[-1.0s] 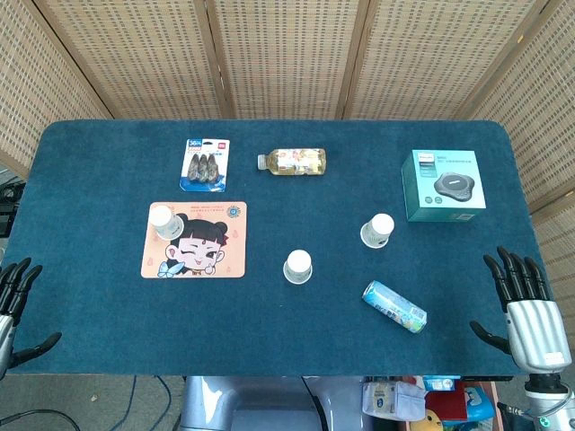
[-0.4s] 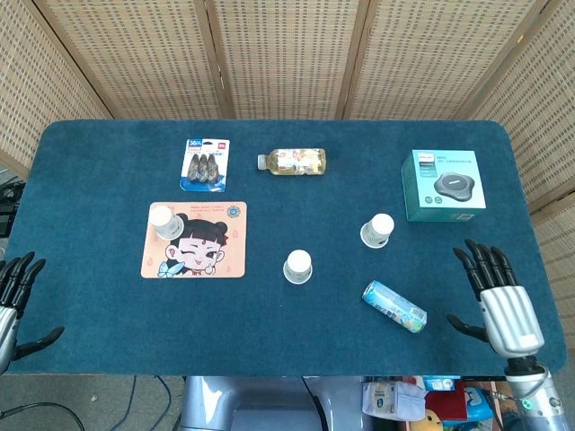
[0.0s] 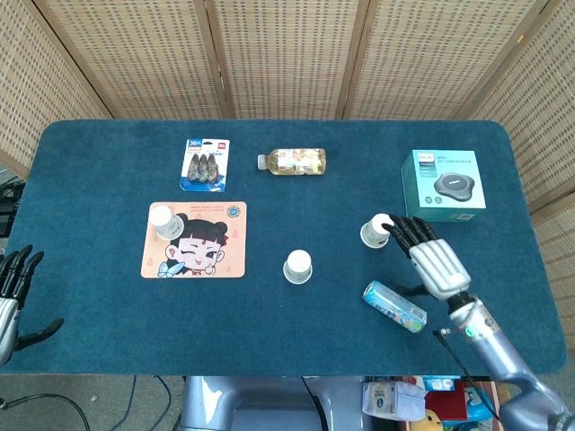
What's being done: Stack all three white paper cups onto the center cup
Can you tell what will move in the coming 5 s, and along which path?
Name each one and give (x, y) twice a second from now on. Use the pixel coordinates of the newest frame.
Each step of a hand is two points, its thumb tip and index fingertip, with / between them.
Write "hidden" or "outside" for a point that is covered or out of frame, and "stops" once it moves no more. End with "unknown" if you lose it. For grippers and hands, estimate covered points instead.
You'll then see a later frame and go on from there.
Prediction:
white paper cup: (377, 231) (377, 231) (377, 231) (360, 235) (315, 247) (286, 259) (290, 261) (296, 261) stops
left robot hand: (63, 320)/(42, 252) (62, 312)/(42, 244) (62, 310)/(43, 242) (65, 310)/(46, 243) (66, 311)/(48, 243) (63, 311)/(44, 243) (63, 311)/(44, 242) (64, 312)/(45, 242) (65, 308)/(46, 239) (80, 284)/(64, 216) (125, 253)/(125, 190)
right robot hand: (396, 289)/(383, 224) (378, 254)/(365, 203) (380, 246)/(374, 211) (365, 245)/(360, 216) (324, 257)/(313, 227) (296, 269)/(279, 239) (299, 271)/(281, 241) (307, 272)/(283, 237) (319, 281)/(284, 228) (366, 277)/(343, 220) (430, 301)/(425, 241)

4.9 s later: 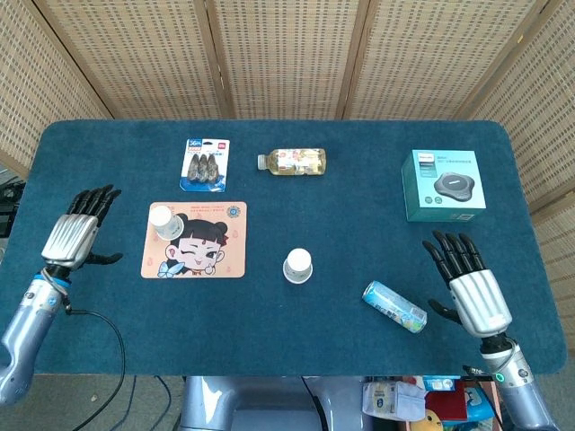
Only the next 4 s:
white paper cup: (166, 223) (166, 223) (167, 223) (182, 222) (234, 237) (275, 252) (290, 256) (297, 257) (298, 262)
left robot hand: (121, 255)/(120, 190) (148, 243)/(154, 189) (163, 236)/(167, 197) (179, 234)/(182, 202) (228, 250)/(237, 216) (268, 264)/(283, 231) (284, 267)/(298, 235) (281, 266)/(309, 213) (198, 246)/(202, 184)
right robot hand: (429, 301)/(423, 242) (438, 300)/(435, 241) (442, 298)/(440, 241) (441, 299)/(440, 240) (443, 299)/(443, 240) (447, 297)/(449, 239) stops

